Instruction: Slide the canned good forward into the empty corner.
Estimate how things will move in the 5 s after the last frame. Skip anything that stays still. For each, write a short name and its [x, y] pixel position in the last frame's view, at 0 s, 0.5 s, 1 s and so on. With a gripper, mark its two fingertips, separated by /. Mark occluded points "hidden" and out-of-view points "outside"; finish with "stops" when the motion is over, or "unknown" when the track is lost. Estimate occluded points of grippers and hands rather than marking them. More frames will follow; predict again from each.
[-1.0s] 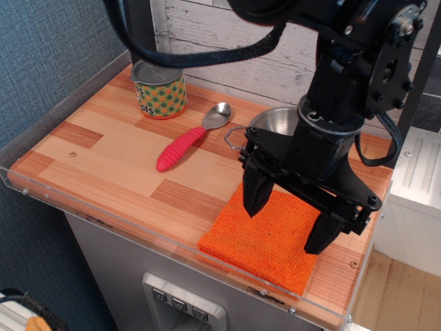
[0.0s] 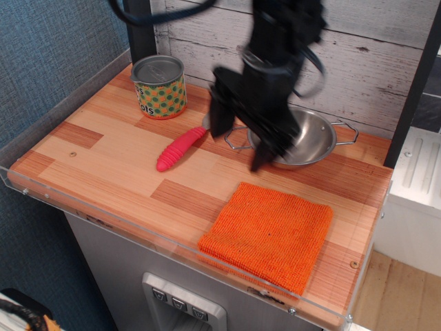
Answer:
peas and carrots can: [159, 88] [159, 88] [159, 88] [159, 88] [159, 88] [144, 95] [132, 110] [104, 126] [87, 137] [74, 150] [72, 152]
black robot gripper: [215, 137]/[254, 170] [201, 85]/[225, 116] [198, 67]/[216, 95] [189, 64]/[207, 91] [178, 64]/[196, 90] [157, 69]/[181, 94] [143, 88]/[171, 114] [107, 96]/[137, 119] [89, 109]/[121, 133] [74, 110]/[108, 135] [74, 102]/[108, 126]

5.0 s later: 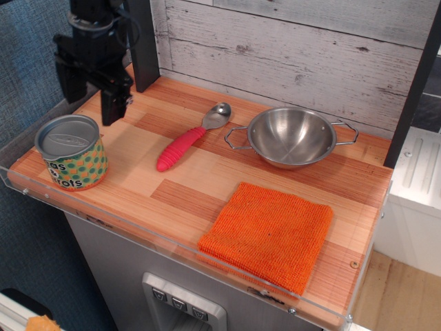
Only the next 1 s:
black robot gripper: [74, 102]/[108, 126] [75, 78]/[115, 101] [76, 54]/[122, 77]

